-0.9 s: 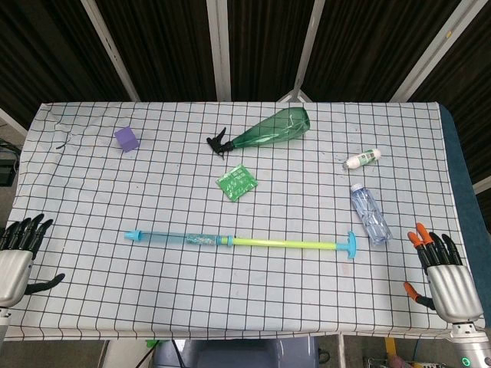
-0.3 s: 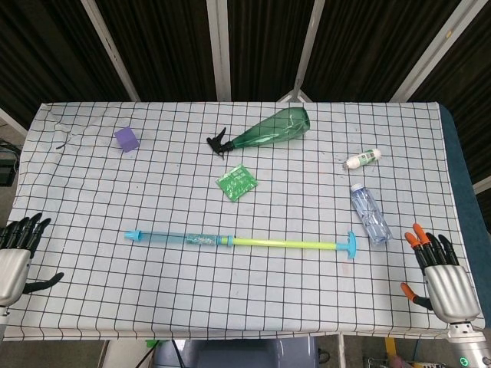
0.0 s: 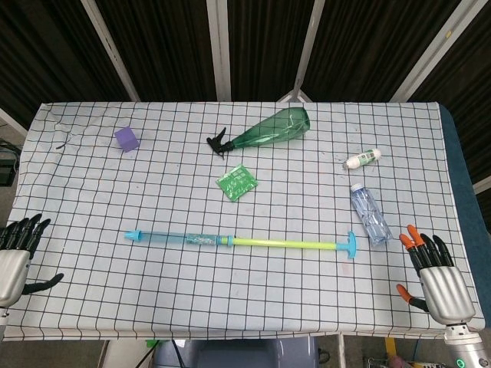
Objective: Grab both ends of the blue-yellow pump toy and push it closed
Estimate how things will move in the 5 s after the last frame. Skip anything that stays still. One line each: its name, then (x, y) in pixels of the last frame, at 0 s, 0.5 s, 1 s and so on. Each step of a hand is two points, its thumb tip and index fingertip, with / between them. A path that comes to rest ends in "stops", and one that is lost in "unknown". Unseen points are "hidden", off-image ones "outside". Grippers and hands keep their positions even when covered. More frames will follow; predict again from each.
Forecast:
left hand: (62, 275)/(50, 220) (64, 274)/(52, 220) (64, 273)/(51, 219) (64, 273)/(52, 218) (65, 272)/(53, 218) (65, 272)/(53, 217) (65, 271)/(52, 217) (66, 271)/(54, 217) (73, 265)/(63, 210) (102, 246)/(100, 212) (133, 239)/(134, 216)
right hand: (398, 286)/(401, 235) (373, 278)/(370, 244) (329, 267)/(326, 245) (325, 255)/(325, 237) (331, 253)/(331, 237) (336, 253)/(336, 239) (339, 253)/(339, 241) stops

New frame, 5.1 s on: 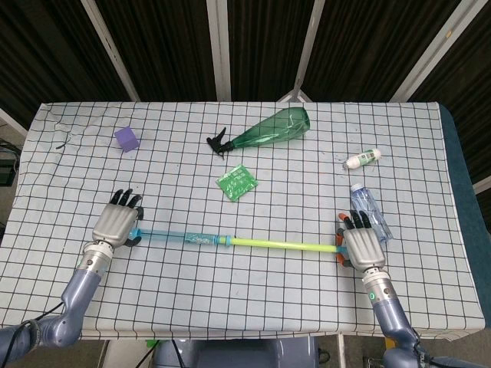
blue-yellow pump toy: (239, 241) (239, 241) (239, 240) (238, 242) (235, 242) (230, 244) stops
left hand: (140, 238)/(140, 217) (142, 240)/(142, 225) (143, 239)/(142, 225) (149, 244)/(148, 230) (154, 244)/(153, 230) (157, 243)/(157, 229) (161, 246)/(161, 232) (166, 248)/(166, 234) (169, 249)/(169, 236) (168, 252)/(169, 234) (159, 258)/(165, 222)
right hand: (338, 255)/(338, 245) (338, 255)/(338, 245) (338, 255)/(337, 244) (327, 254)/(328, 243) (318, 254)/(319, 243) (303, 257)/(304, 247) (294, 259)/(295, 249) (289, 261)/(290, 250) (285, 262)/(287, 252) (287, 262)/(287, 247) (302, 262)/(295, 223)

